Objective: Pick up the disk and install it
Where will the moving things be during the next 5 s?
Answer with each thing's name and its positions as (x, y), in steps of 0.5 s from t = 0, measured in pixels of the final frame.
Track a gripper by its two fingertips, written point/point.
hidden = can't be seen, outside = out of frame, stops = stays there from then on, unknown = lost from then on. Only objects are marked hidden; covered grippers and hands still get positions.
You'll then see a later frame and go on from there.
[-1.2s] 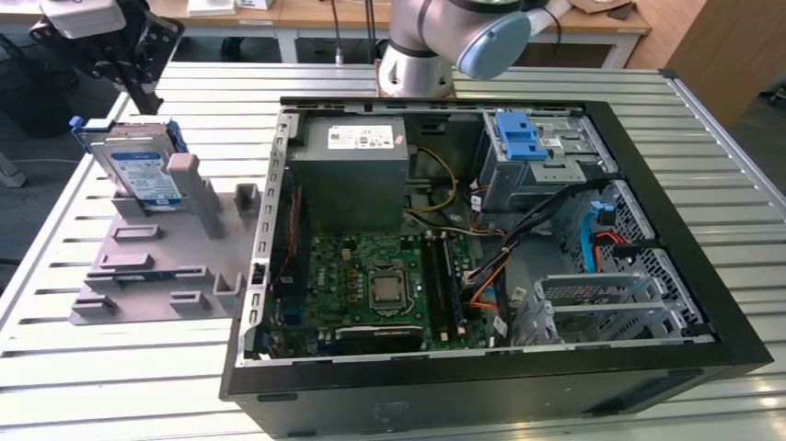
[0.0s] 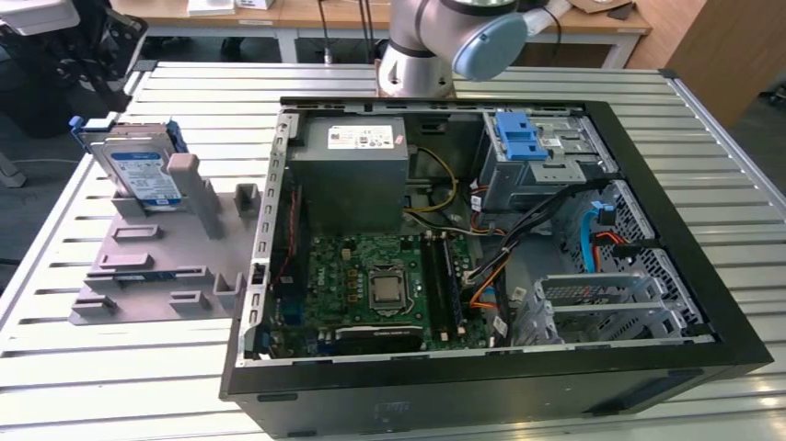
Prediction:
gripper: (121, 108)/(121, 108) (113, 106)/(112, 106) (105, 104)/(104, 104) (96, 103)/(96, 103) (90, 103)/(89, 103) stops

